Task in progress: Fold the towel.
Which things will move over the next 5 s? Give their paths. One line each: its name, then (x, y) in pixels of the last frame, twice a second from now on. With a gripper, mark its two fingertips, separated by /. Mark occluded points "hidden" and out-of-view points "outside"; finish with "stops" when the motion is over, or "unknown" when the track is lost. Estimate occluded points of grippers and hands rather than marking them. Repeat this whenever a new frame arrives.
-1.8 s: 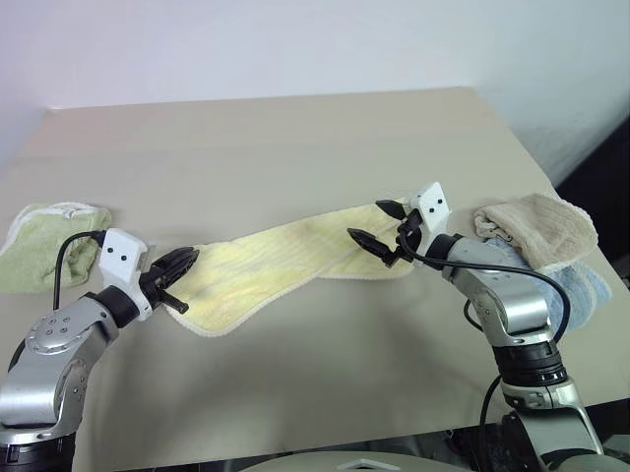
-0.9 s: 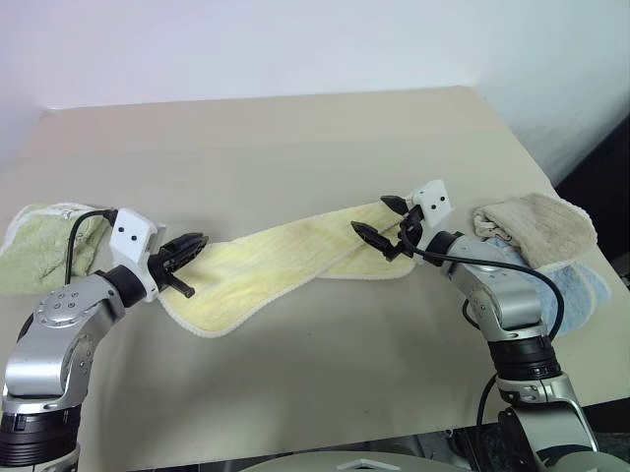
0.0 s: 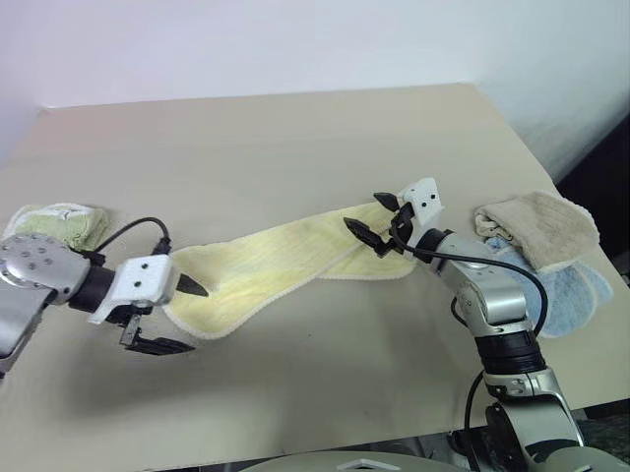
yellow towel: (281, 262) (281, 262) (281, 261) (284, 255) (286, 250) (288, 249) (298, 211) (307, 178) (306, 181) (300, 205) (297, 214)
left gripper: (209, 294)/(195, 348) (219, 307)/(206, 347) (218, 316)/(212, 333) (212, 294)/(212, 300) (212, 275)/(213, 281) (215, 274)/(216, 279) (175, 166)/(181, 171) (167, 151)/(174, 156) (170, 169)/(176, 173) (174, 187)/(180, 191) (177, 195)/(193, 212)
right gripper: (373, 195)/(344, 218) (373, 197)/(344, 221) (375, 197)/(345, 222) (395, 191)/(371, 224) (406, 180)/(395, 222) (402, 194)/(402, 208) (433, 158)/(433, 164) (461, 149)/(461, 153) (455, 161)/(454, 165) (428, 180)/(426, 186) (420, 177)/(414, 195)

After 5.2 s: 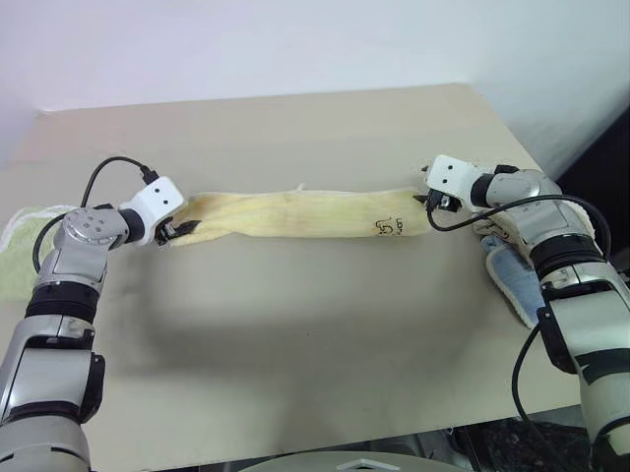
yellow towel: (297, 214) (297, 214) (297, 214) (297, 214) (297, 214) (334, 212) (311, 214) (299, 216) stops
left gripper: (177, 195)/(201, 221) (140, 174)/(177, 206) (168, 185)/(201, 218) (204, 194)/(232, 229) (233, 201)/(258, 237) (238, 202)/(263, 238) (245, 200)/(269, 236) (245, 200)/(271, 236) (240, 198)/(269, 228) (222, 227)/(255, 232) (222, 231)/(233, 217)
right gripper: (421, 169)/(412, 197) (468, 149)/(436, 184) (443, 192)/(418, 204) (425, 210)/(409, 204) (411, 220)/(404, 206) (452, 207)/(448, 197) (379, 202)/(374, 196) (328, 206)/(316, 214) (351, 166)/(326, 183) (339, 209)/(336, 214) (350, 172)/(348, 178)

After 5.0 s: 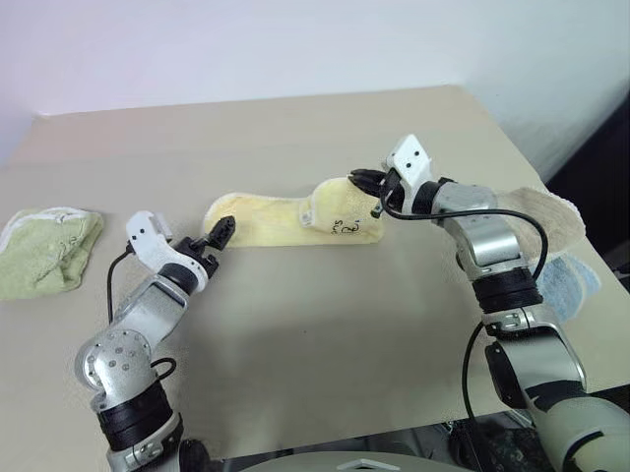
yellow towel: (298, 216) (303, 216) (306, 214) (279, 207) (250, 202) (260, 207) stops
left gripper: (222, 231)/(233, 217) (224, 233)/(233, 216) (228, 220)/(232, 206) (208, 194)/(207, 183) (207, 175)/(212, 170) (263, 194)/(290, 209) (230, 182)/(246, 190) (235, 205)/(242, 210) (229, 207)/(237, 210) (213, 200)/(226, 199) (200, 204)/(218, 194)
right gripper: (350, 172)/(348, 178) (359, 172)/(356, 178) (362, 197)/(359, 203) (370, 219)/(367, 224) (379, 215)/(376, 221) (378, 213)/(376, 219) (322, 177)/(319, 182) (285, 208)/(282, 213) (300, 209)/(290, 217) (330, 197)/(309, 209) (359, 183)/(331, 201)

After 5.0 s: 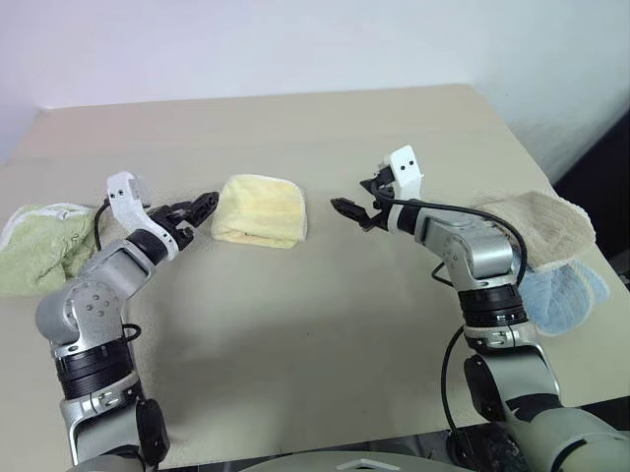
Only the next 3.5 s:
yellow towel: (260, 211) (260, 211) (264, 210) (265, 205) (225, 185) (18, 214) (26, 233) (16, 253)
left gripper: (200, 204)/(218, 194) (204, 220)/(215, 206) (230, 224)/(239, 206) (236, 213)/(240, 203) (198, 187)/(195, 178) (0, 231)/(0, 214) (8, 258)/(3, 242) (137, 249)/(161, 234)
right gripper: (359, 183)/(331, 201) (376, 200)/(348, 225) (374, 202)/(346, 227) (375, 199)/(346, 224) (375, 197)/(346, 223) (374, 194)/(345, 219) (365, 189)/(339, 216) (361, 190)/(334, 217)

